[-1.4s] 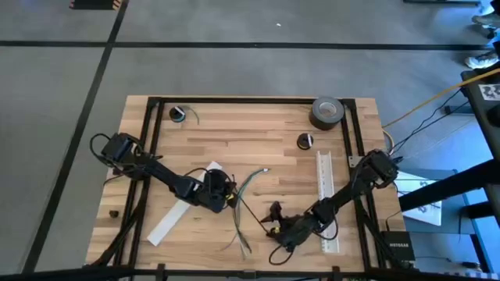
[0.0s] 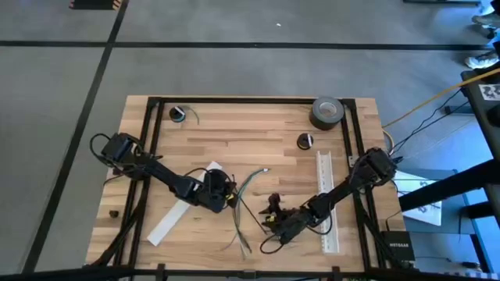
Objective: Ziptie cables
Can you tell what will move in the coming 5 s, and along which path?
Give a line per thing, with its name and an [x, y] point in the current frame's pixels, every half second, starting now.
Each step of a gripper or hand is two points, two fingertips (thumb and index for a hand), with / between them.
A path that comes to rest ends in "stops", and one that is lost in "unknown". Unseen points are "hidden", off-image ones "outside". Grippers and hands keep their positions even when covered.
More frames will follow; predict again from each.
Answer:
right gripper: [259, 213]/[262, 224] [260, 213]/[263, 225] [262, 213]/[264, 225] [264, 215]/[267, 228] [267, 224]/[273, 237] [261, 226]/[266, 239] [257, 221]/[262, 233] [254, 216]/[258, 228] [255, 212]/[258, 226] [256, 208]/[257, 224] [255, 202]/[256, 222]

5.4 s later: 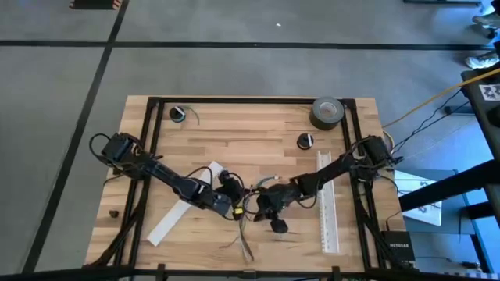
left gripper: [247, 197]/[245, 192] [247, 202]/[244, 196] [247, 204]/[244, 199] [246, 204]/[243, 199] [245, 204]/[243, 200] [245, 204]/[242, 199] [245, 203]/[242, 199] [247, 202]/[243, 197] [246, 202]/[242, 198] stops
right gripper: [252, 191]/[254, 218] [249, 190]/[249, 213] [248, 190]/[245, 211] [247, 191]/[245, 212] [247, 192]/[245, 212] [247, 192]/[245, 212] [247, 193]/[244, 213] [245, 195]/[244, 216] [244, 197]/[243, 214] stops

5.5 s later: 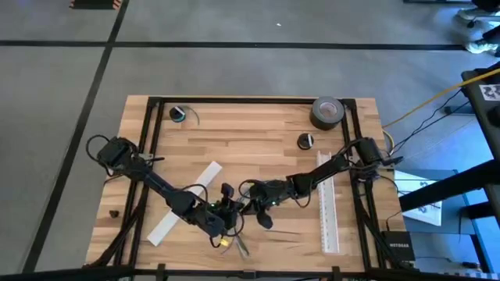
right gripper: [242, 200]/[241, 213] [241, 197]/[239, 211] [242, 199]/[238, 215] [247, 207]/[246, 220] [252, 205]/[254, 211] [254, 182]/[255, 192] [248, 174]/[251, 185] [249, 179]/[249, 188] [251, 188]/[255, 196] [244, 198]/[248, 207] [242, 199]/[245, 207]

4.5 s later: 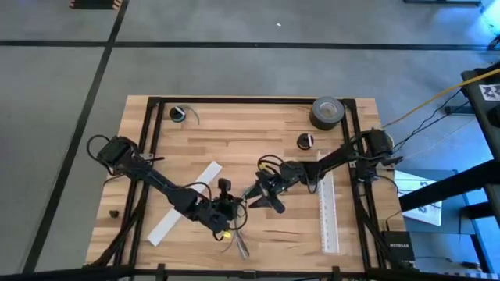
left gripper: [243, 201]/[241, 198] [243, 201]/[241, 198] [243, 201]/[241, 198] [243, 201]/[241, 198] [243, 202]/[240, 199] [242, 204]/[240, 201] [241, 205]/[239, 202] [243, 203]/[240, 200] [249, 196]/[246, 192] [254, 192]/[250, 187] [254, 193]/[251, 188]
right gripper: [245, 197]/[248, 207] [242, 199]/[245, 207] [243, 197]/[246, 205] [243, 196]/[247, 205] [242, 196]/[246, 204] [241, 196]/[246, 200] [241, 195]/[245, 196] [257, 187]/[259, 194] [262, 185]/[262, 196] stops

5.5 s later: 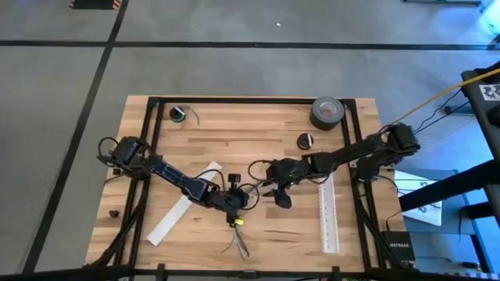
left gripper: [252, 196]/[249, 192] [250, 197]/[248, 194] [248, 198]/[246, 195] [249, 198]/[246, 195] [248, 202]/[246, 199] stops
right gripper: [261, 185]/[262, 196] [260, 184]/[261, 195] [249, 191]/[252, 201] [248, 194]/[251, 199] [247, 196]/[249, 198] [249, 191]/[251, 192] [257, 183]/[259, 190] [259, 188]/[262, 199] [255, 190]/[258, 202] [251, 193]/[254, 204] [246, 195]/[250, 207]

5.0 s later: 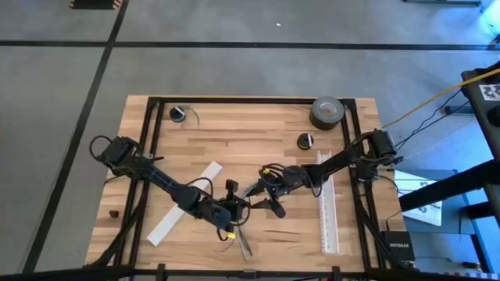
right gripper: [246, 195]/[250, 207] [246, 196]/[250, 207] [246, 196]/[250, 208] [248, 199]/[250, 209] [248, 202]/[250, 206] [247, 199]/[250, 202] [247, 194]/[250, 195] [249, 185]/[252, 186] [254, 187]/[256, 195] [254, 193]/[257, 206] [251, 193]/[254, 206]
human hand: outside outside outside outside outside outside [28, 189]/[36, 188] [31, 152]/[40, 159] [43, 116]/[55, 124] [81, 90]/[91, 96] [118, 73]/[127, 77]

